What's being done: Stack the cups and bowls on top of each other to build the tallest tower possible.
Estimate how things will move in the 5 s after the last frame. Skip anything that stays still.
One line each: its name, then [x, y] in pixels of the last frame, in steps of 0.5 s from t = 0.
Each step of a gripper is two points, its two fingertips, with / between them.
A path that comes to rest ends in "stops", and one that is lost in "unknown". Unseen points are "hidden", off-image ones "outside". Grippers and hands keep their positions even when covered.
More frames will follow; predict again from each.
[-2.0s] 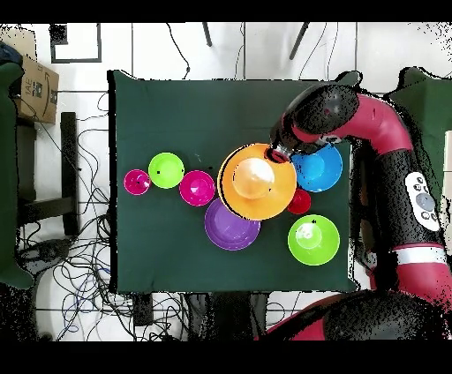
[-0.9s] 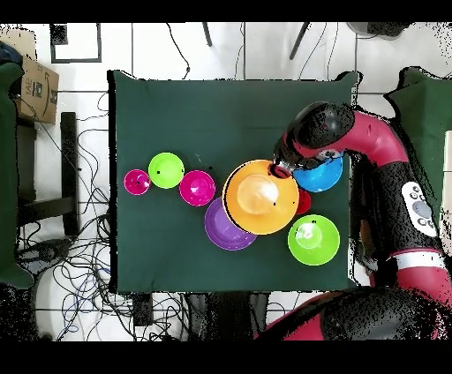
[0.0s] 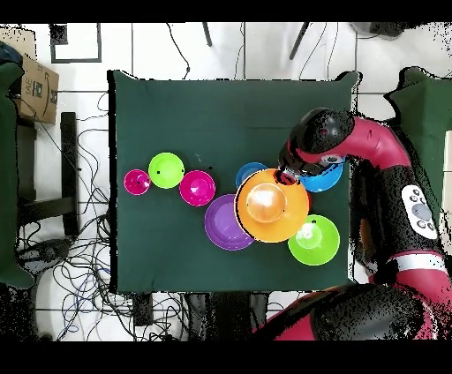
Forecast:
large orange bowl: [272, 205] [265, 202] [253, 194] [251, 198] [252, 199] [253, 199] [257, 197] [267, 199] [272, 198] [271, 198] [268, 202]
gripper: [278, 179]/[278, 179] [276, 178]/[276, 178] [270, 173]/[270, 173] [266, 175]/[266, 175] [265, 177]/[265, 177] [266, 177]/[266, 177] [269, 175]/[269, 175] [275, 174]/[275, 174] [279, 173]/[279, 173] [280, 173]/[280, 173] [279, 177]/[279, 177]

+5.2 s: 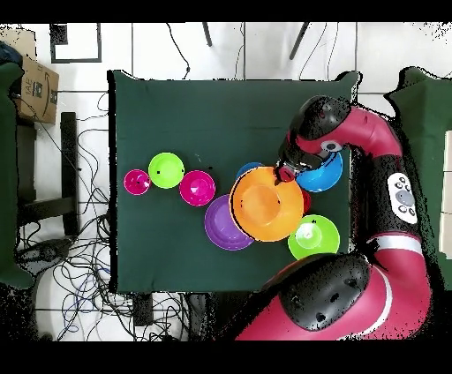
large orange bowl: [267, 204] [267, 210] [265, 213] [260, 211] [250, 197] [249, 178] [256, 176] [263, 178] [271, 181] [272, 195] [267, 209]
gripper: [276, 183]/[276, 183] [273, 189]/[273, 189] [271, 191]/[271, 191] [269, 190]/[269, 190] [266, 177]/[266, 177] [274, 158]/[274, 158] [281, 158]/[281, 158] [287, 161]/[287, 161] [296, 166]/[296, 166] [297, 181]/[297, 181] [283, 198]/[283, 198]

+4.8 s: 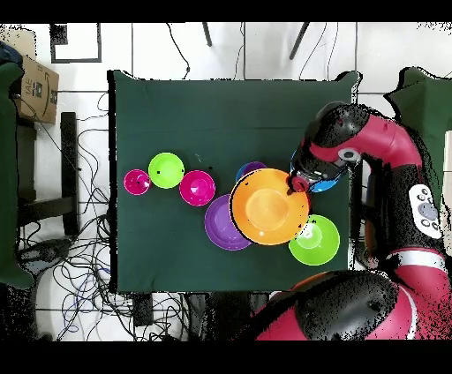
large orange bowl: [270, 207] [261, 215] [260, 212] [260, 212] [261, 212] [268, 209] [266, 198] [270, 194] stops
gripper: [287, 194]/[287, 194] [279, 200]/[279, 200] [278, 195]/[278, 195] [275, 195]/[275, 195] [273, 191]/[273, 191] [279, 186]/[279, 186] [287, 182]/[287, 182] [290, 177]/[290, 177] stops

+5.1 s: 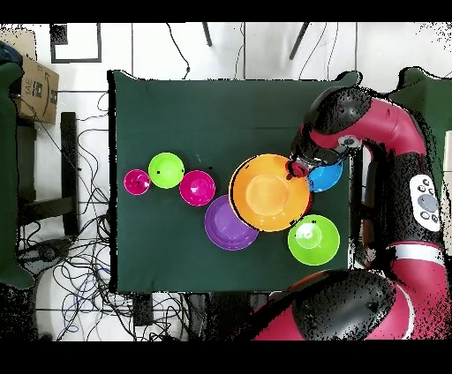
large orange bowl: [269, 192] [264, 190] [258, 186] [255, 186] [258, 191] [266, 200] [284, 195] [286, 193] [282, 192] [261, 199] [233, 222]
red cup: [298, 201] [298, 201] [298, 201] [298, 201] [298, 201] [298, 201] [313, 202] [324, 206] [323, 208] [323, 208] hidden
gripper: [290, 176]/[290, 176] [285, 174]/[285, 174] [277, 168]/[277, 168] [276, 168]/[276, 168] [271, 171]/[272, 169] [266, 175]/[272, 166] [266, 175]/[271, 166] [266, 175]/[272, 165] [266, 171]/[272, 162] [263, 163]/[270, 155] [262, 154]/[271, 146]

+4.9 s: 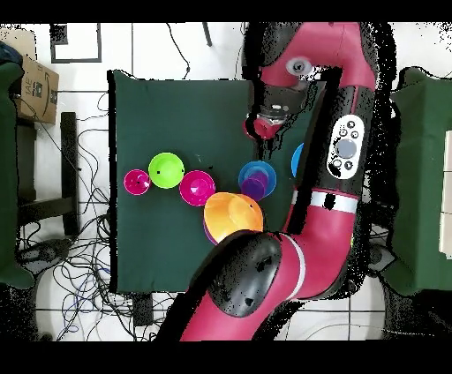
gripper: [262, 159]/[270, 151] [265, 148]/[273, 140] [277, 146]/[286, 138] [288, 124]/[296, 114] [268, 146]/[275, 139] [263, 163]/[270, 159] [260, 152]/[268, 148] [265, 145]/[273, 141] [278, 137]/[284, 129] [311, 137]/[318, 126] [331, 132]/[341, 119]

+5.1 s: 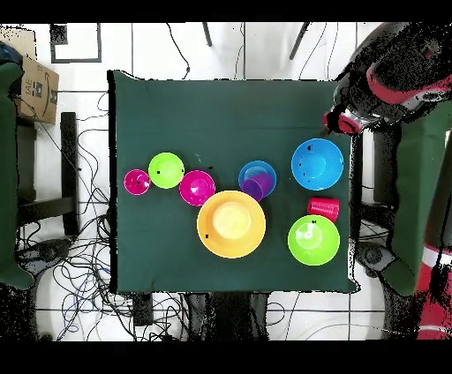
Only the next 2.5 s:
gripper: [331, 131]/[341, 118] [325, 141]/[334, 128] [309, 145]/[317, 132] [294, 146]/[302, 134] [292, 146]/[300, 134] [296, 145]/[305, 134]

